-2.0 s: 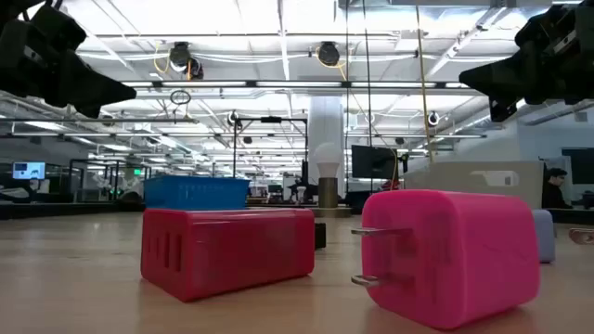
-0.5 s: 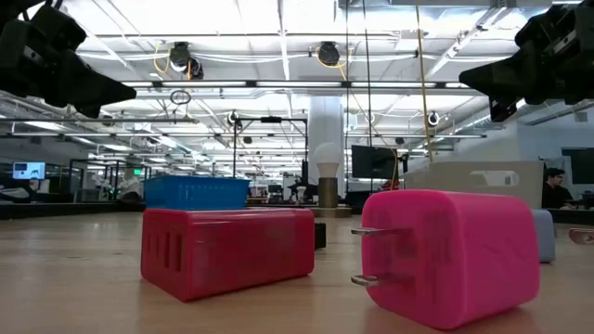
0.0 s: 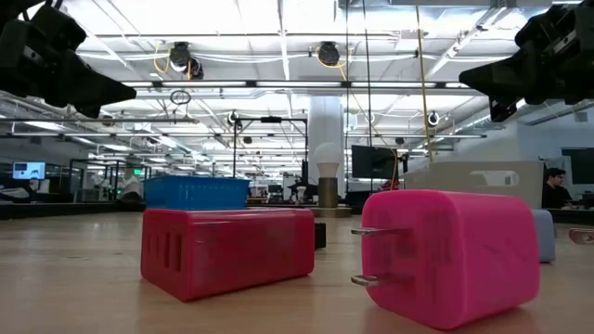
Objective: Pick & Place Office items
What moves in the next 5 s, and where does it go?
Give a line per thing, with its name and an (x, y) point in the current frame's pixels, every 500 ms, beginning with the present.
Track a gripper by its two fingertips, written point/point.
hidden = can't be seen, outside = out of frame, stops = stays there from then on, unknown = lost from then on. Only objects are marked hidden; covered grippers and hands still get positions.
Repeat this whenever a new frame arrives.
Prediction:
robot's left gripper: (135, 94)/(134, 93) (135, 94)/(134, 93) (138, 79)/(136, 78) (139, 59)/(138, 56) (147, 82)/(146, 79) (137, 88)/(137, 88) (162, 32)/(161, 31) (196, 44)/(196, 44) (184, 26)/(184, 26) (162, 33)/(162, 32) (161, 8)/(161, 8)
robot's right gripper: (463, 85)/(463, 85) (463, 85)/(463, 85) (463, 85)/(463, 85) (463, 85)/(463, 85) (463, 85)/(463, 85) (466, 81)/(466, 81) (488, 70)/(487, 70) (482, 66)/(481, 66) (475, 70)/(475, 70) (479, 45)/(478, 45) (507, 40)/(507, 40)

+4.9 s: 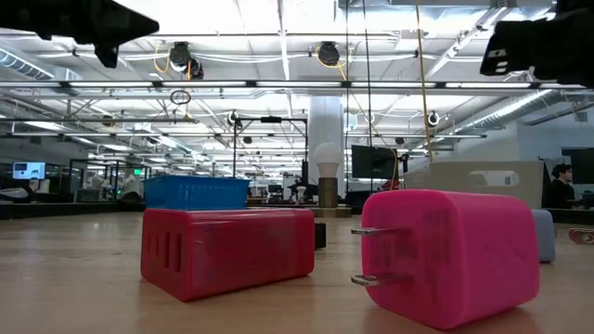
small red plug charger: hidden hidden hidden hidden hidden hidden hidden hidden (404, 50) (413, 61) (428, 80)
robot's left gripper: (159, 20)/(159, 20) (160, 43)/(160, 42) (156, 62)/(155, 61) (151, 62)/(150, 61) (151, 62)/(150, 61) (150, 63)/(149, 62) stops
robot's right gripper: (498, 37)/(498, 37) (463, 95)/(463, 95) (445, 99)/(445, 99) (487, 134)/(456, 139) (487, 176)/(452, 172) (474, 196)/(446, 193) (475, 194)/(447, 195) (472, 204)/(450, 203) (437, 109)/(415, 121) (444, 57)/(428, 72) (460, 67)/(447, 80)

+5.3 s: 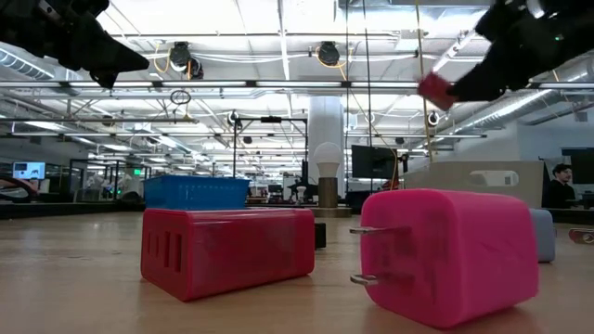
robot's left gripper: (149, 66)/(148, 65) (149, 66)/(148, 65) (149, 67)/(148, 66) (149, 67)/(148, 66) (148, 67)/(148, 66) (147, 74)/(146, 73) (147, 77)/(146, 77) (145, 82)/(144, 82) (149, 75)/(148, 74) (129, 46)/(129, 45) (148, 71)/(148, 71)
robot's right gripper: (450, 89)/(447, 96) (466, 166)/(466, 165) (475, 197)/(474, 195) (464, 171)/(464, 172) (436, 66)/(432, 75) (435, 87)/(435, 88) (444, 79)/(444, 79) (456, 65)/(456, 65) (459, 78)/(458, 78) stops

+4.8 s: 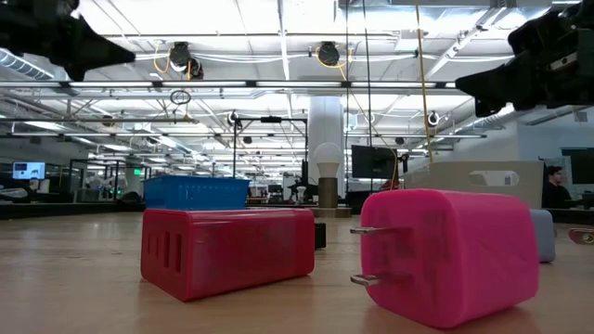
robot's left gripper: (137, 61)/(137, 61) (147, 65)/(147, 65) (145, 70)/(145, 69) stops
robot's right gripper: (461, 83)/(461, 83) (465, 78)/(464, 78) (463, 82)/(463, 82) (447, 47)/(447, 47) (405, 65)/(404, 66) (404, 107)/(384, 108) (415, 166)/(385, 164) (419, 187)/(386, 185) (415, 193)/(386, 190) (419, 205)/(394, 203) (411, 199)/(395, 198)

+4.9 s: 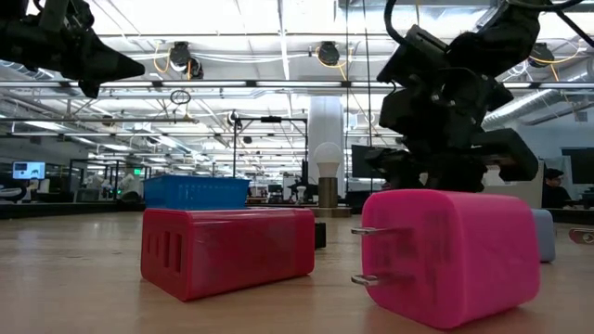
small yellow plug charger: hidden (394, 63) (441, 60) (463, 73) (453, 118) hidden hidden hidden hidden hidden hidden
robot's right gripper: (415, 212)/(399, 211) (394, 50)/(382, 59) (445, 37)/(436, 46) (463, 66)/(455, 74) (444, 100)/(443, 103) (443, 168)/(444, 167) (443, 190)/(443, 187) (437, 189)/(439, 186) (423, 69)/(420, 77) (453, 52)/(452, 53) (454, 59)/(454, 60)

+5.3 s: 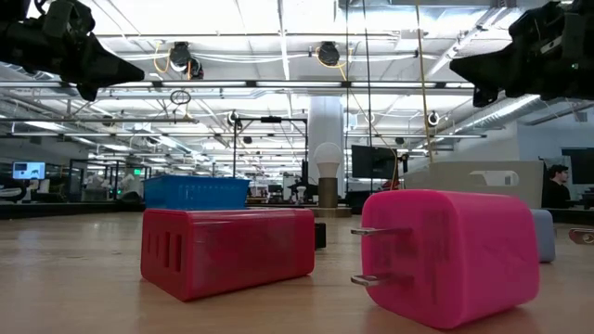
robot's left gripper: (144, 77)/(144, 76) (144, 79)/(143, 77) (143, 77)/(142, 76) (143, 76)/(142, 74) (143, 74)/(143, 73) (143, 75)/(143, 73) (143, 74)/(143, 72) (154, 75)/(153, 73) (224, 94)/(224, 92) (286, 147)/(284, 142) (275, 219)/(259, 214)
robot's right gripper: (454, 68)/(454, 68) (453, 77)/(453, 77) (454, 81)/(453, 81) (457, 86)/(457, 86) (454, 80)/(454, 81) (444, 84)/(444, 84) (430, 68)/(430, 68) (434, 79)/(434, 79) (444, 101)/(444, 101) stops

